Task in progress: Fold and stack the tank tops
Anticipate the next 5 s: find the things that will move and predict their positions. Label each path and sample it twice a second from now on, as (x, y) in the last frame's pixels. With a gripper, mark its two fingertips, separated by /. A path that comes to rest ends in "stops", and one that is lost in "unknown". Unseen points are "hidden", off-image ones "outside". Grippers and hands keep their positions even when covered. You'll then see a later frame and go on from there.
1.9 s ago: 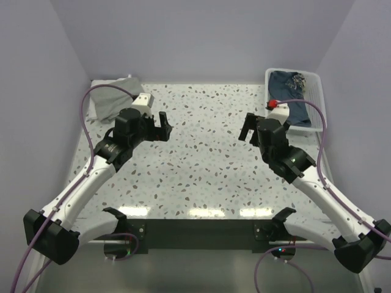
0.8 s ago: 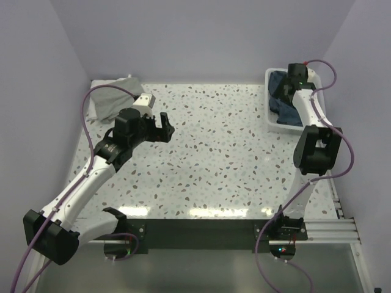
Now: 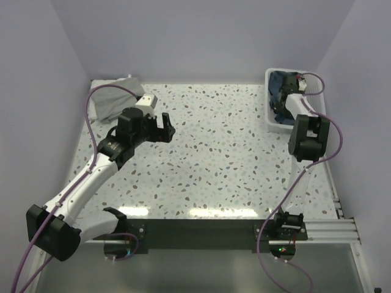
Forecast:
blue printed tank top: (285, 98) (284, 84) (262, 66) (204, 104) (199, 138) (199, 139) (198, 138) (190, 130) (178, 121) (183, 128) (183, 128)
robot's left gripper: (154, 127)/(174, 130) (154, 127)/(174, 130) (153, 126)/(174, 129) (151, 125)/(171, 127) (155, 149)/(170, 148) (156, 165)/(172, 162) (165, 154)/(170, 153) (149, 96)/(149, 96) (154, 88)/(169, 82) (163, 121)/(174, 117) (186, 152)/(196, 151)
robot's right gripper: (282, 112)/(282, 112) (299, 74)/(299, 74) (271, 25)/(271, 25) (225, 61)/(228, 61) (237, 127)/(250, 128) (231, 153)/(242, 154) (233, 152)/(233, 152) (243, 124)/(243, 124) (244, 169)/(245, 169) (229, 153)/(239, 151) (234, 157)/(242, 156)

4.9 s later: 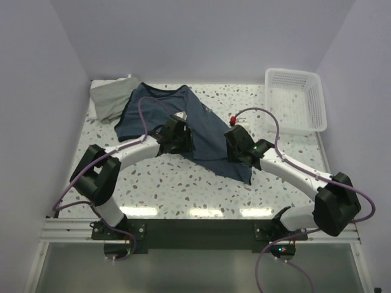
blue printed tank top: (183, 128) (183, 128) (183, 128) (183, 128) (182, 126) (189, 98) (198, 80) (197, 97) (191, 78) (193, 63) (205, 115)
robot's left gripper: (184, 150)/(195, 149) (190, 158)/(197, 157) (193, 157)/(196, 157) (198, 152)/(198, 152) (192, 134)/(193, 134) (151, 33)/(151, 33) (99, 10)/(99, 9) (121, 20)/(122, 19) (143, 12)/(143, 11) (113, 9)/(114, 9) (150, 137)/(150, 137)
robot's right gripper: (231, 156)/(240, 155) (245, 165)/(254, 165) (245, 175)/(256, 177) (244, 181)/(252, 183) (250, 178)/(250, 178) (276, 100)/(276, 100) (314, 49)/(314, 49) (284, 27)/(284, 27) (241, 27)/(241, 27) (279, 13)/(279, 13) (258, 138)/(258, 138)

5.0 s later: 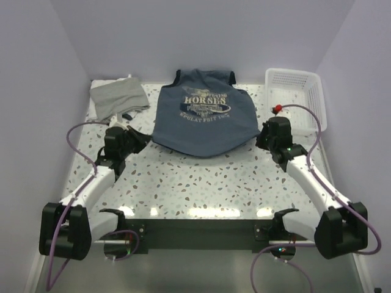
blue printed tank top: (205, 115) (207, 124) (209, 133) stops
robot's left gripper: (150, 137)/(150, 137) (153, 165)/(153, 165) (149, 182)/(155, 177) (148, 145)/(158, 140) (151, 114)/(161, 111) (154, 112)/(163, 110) (150, 111)/(159, 109) stops
robot's right gripper: (258, 138)/(258, 138) (261, 166)/(263, 167) (260, 169)/(270, 176) (226, 160)/(232, 161) (168, 180)/(172, 178) (150, 195)/(156, 191) (145, 186)/(151, 182) (150, 187)/(156, 183) (147, 183)/(152, 179) (152, 190)/(157, 186) (154, 188)/(160, 185)

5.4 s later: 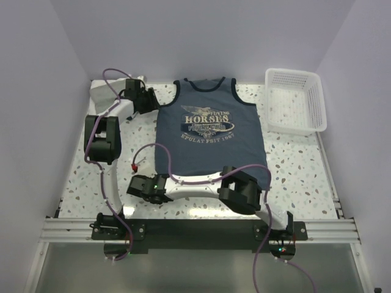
blue printed tank top: (209, 134) (208, 144) (210, 145) (210, 145) (205, 146) (204, 146) (208, 146) (210, 146) stops
robot's left gripper: (152, 110)/(160, 107) (152, 114)/(161, 111) (152, 116)/(161, 113) (156, 118)/(160, 116) (155, 115)/(155, 115) (152, 110)/(152, 110) (173, 105)/(173, 105) (183, 108)/(183, 108) (189, 112)/(189, 112) (190, 113)/(190, 113) (189, 114)/(195, 114)
robot's right gripper: (159, 190)/(159, 190) (159, 193)/(159, 193) (169, 197)/(169, 197) (167, 195)/(167, 195) (149, 199)/(149, 199) (156, 196)/(156, 196) (178, 197)/(178, 197) (189, 199)/(189, 199) (193, 200)/(193, 200) (194, 200)/(194, 200) (195, 200)/(197, 200)

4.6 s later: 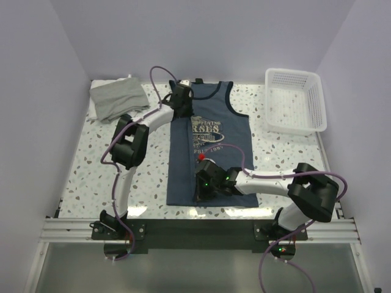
blue printed tank top: (211, 146) (211, 146) (211, 146) (211, 146) (198, 144) (192, 143) stops
robot's left gripper: (191, 113)/(191, 113) (187, 114)/(197, 114) (182, 111)/(192, 110) (175, 119)/(177, 118) (162, 115)/(164, 114) (156, 110)/(167, 107) (190, 121)/(201, 122) (214, 156)/(224, 161) (223, 174)/(232, 179) (228, 188)/(236, 194) (231, 194)/(239, 199)
robot's right gripper: (194, 200)/(194, 200) (194, 199)/(198, 199) (193, 178)/(198, 178) (176, 193)/(180, 192) (153, 192)/(157, 191) (152, 177)/(158, 175) (216, 112)/(222, 113) (228, 119)/(233, 120) (230, 117)/(235, 117) (232, 116)/(232, 116) (232, 115)/(232, 115)

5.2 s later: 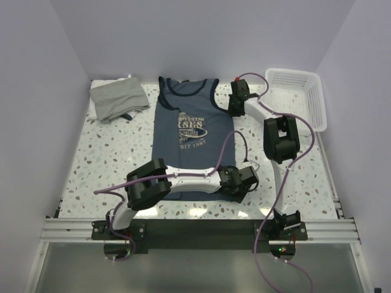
blue printed tank top: (193, 142) (194, 143) (196, 145) (195, 145) (193, 145) (191, 145) (189, 145) (188, 145) stops
robot's left gripper: (232, 193)/(240, 198) (237, 196)/(238, 196) (233, 202)/(233, 202) (222, 201)/(222, 201) (210, 197)/(211, 197) (205, 198)/(205, 198) (198, 199)/(198, 199) (194, 200)/(194, 200) (191, 200)/(191, 200) (188, 201)/(188, 201) (186, 201)/(186, 201)
robot's right gripper: (231, 115)/(232, 115) (232, 115)/(232, 115) (242, 121)/(242, 121) (241, 119)/(241, 119) (226, 106)/(226, 106) (221, 110)/(221, 110) (212, 108)/(212, 108) (207, 107)/(207, 107) (204, 107)/(204, 107) (199, 110)/(200, 110) (199, 109)/(199, 109)

